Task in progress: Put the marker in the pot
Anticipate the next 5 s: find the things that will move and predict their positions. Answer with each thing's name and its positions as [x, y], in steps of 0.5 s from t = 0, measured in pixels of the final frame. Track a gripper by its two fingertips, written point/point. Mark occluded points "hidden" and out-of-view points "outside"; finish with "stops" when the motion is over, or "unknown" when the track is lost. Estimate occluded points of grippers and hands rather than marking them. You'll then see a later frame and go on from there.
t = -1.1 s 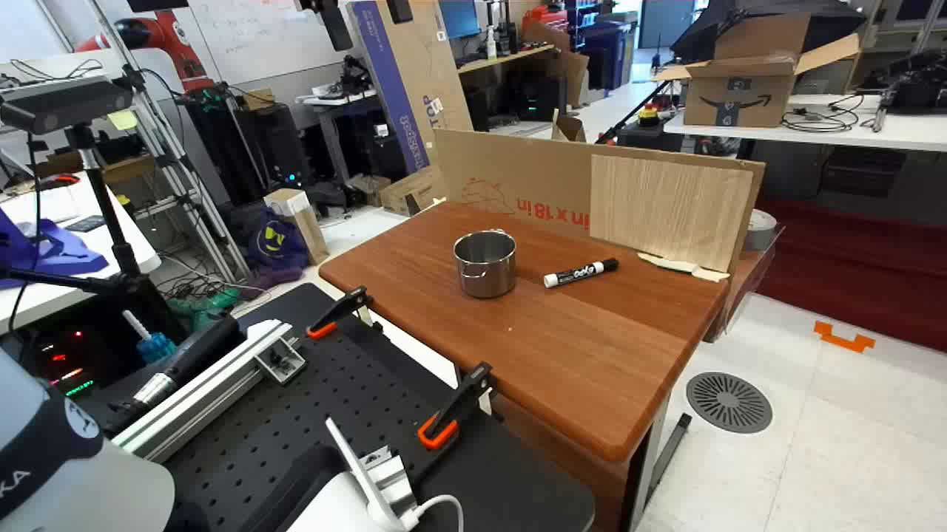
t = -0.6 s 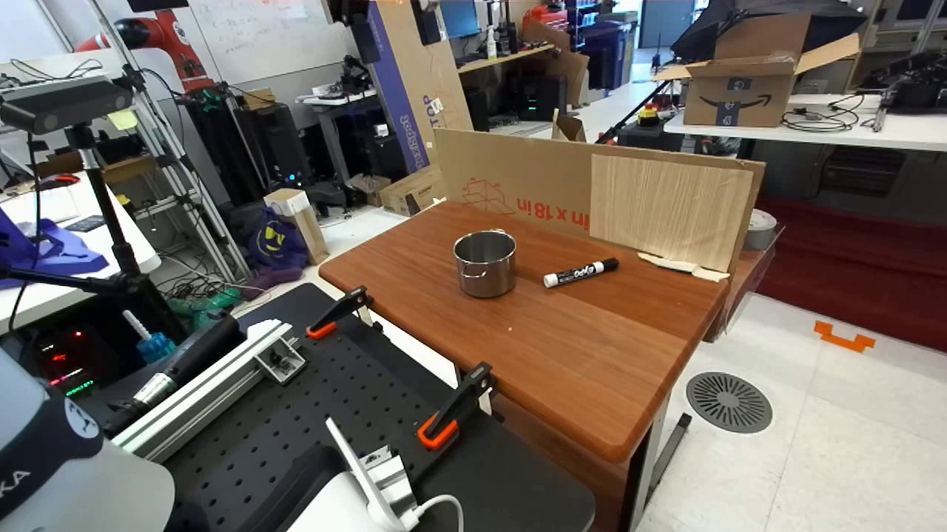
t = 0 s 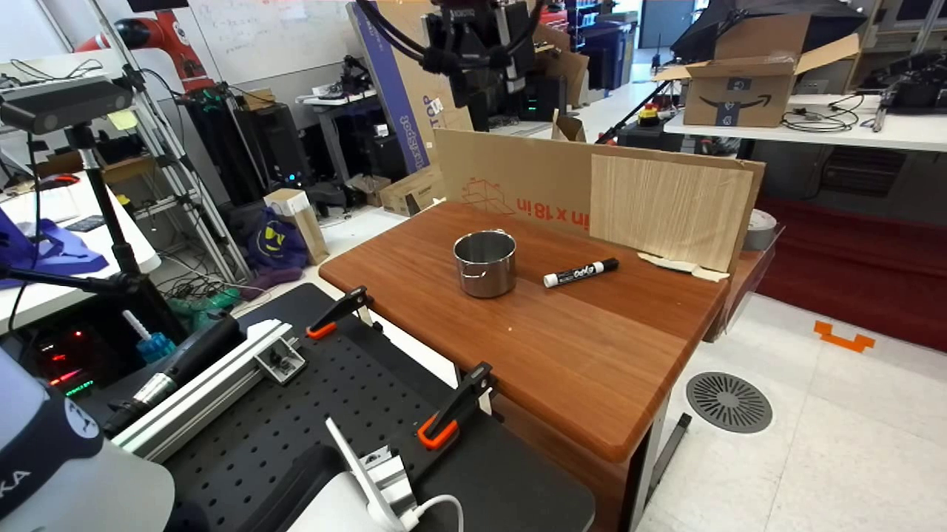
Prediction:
black and white Expo marker: [580, 273] [580, 273] [580, 273] [580, 273] [580, 274] [585, 271] [583, 251] [561, 230] [535, 222] [509, 215] [497, 232]
gripper: [515, 115]/[468, 108] [582, 179]/[541, 156] [607, 222]/[574, 193] [613, 263]/[585, 231] [610, 285]/[591, 259] [613, 275]/[607, 268] [619, 247]/[614, 241] [599, 211]/[592, 205] [572, 198]/[565, 193] [539, 199]/[532, 195] [523, 220]/[517, 217]

